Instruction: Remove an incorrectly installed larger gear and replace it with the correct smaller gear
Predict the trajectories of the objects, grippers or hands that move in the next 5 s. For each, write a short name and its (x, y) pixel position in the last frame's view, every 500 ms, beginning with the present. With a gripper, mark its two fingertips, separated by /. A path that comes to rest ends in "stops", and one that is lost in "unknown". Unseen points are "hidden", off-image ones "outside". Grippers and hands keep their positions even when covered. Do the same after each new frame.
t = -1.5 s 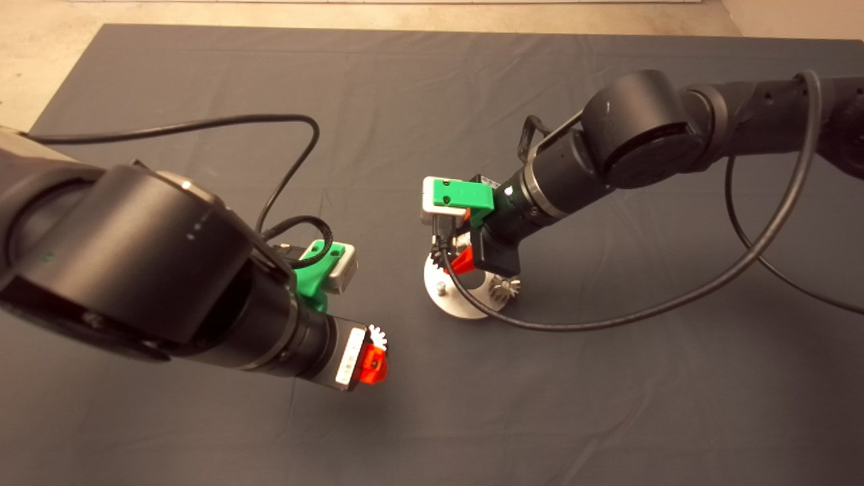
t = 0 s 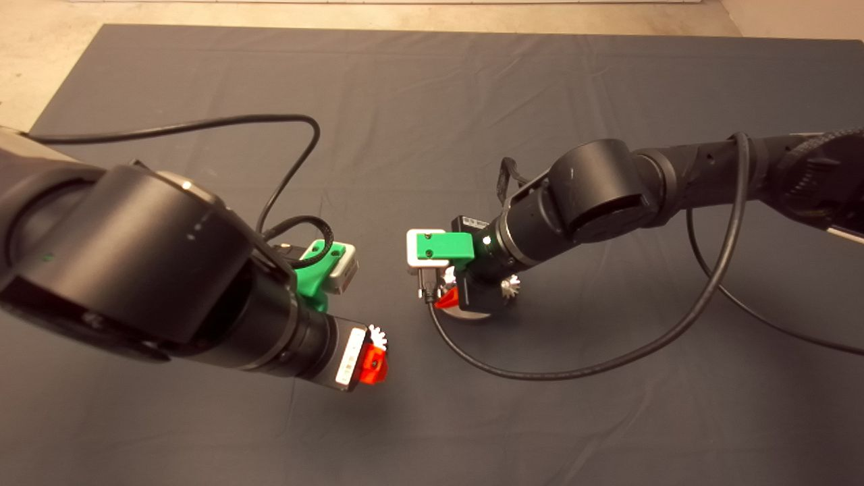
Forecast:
robot's right gripper: (439, 299)/(437, 274) (437, 290)/(435, 266) (437, 290)/(435, 267) (439, 297)/(437, 273) (441, 298)/(439, 274) (442, 294)/(440, 271) (442, 298)/(440, 275) (442, 298)/(440, 275) (442, 298)/(440, 274) (441, 300)/(439, 272) (463, 275)/(461, 240)

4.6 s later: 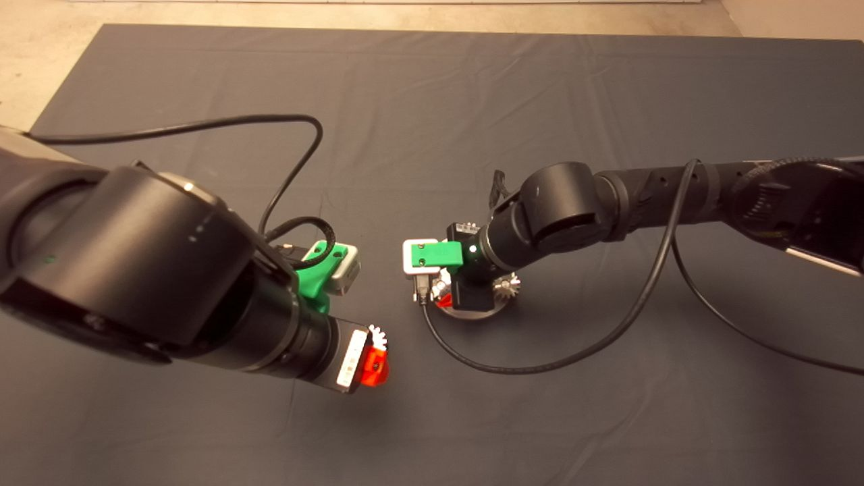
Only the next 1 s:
robot's right gripper: (441, 300)/(440, 270) (477, 256)/(476, 219) (571, 211)/(579, 170)

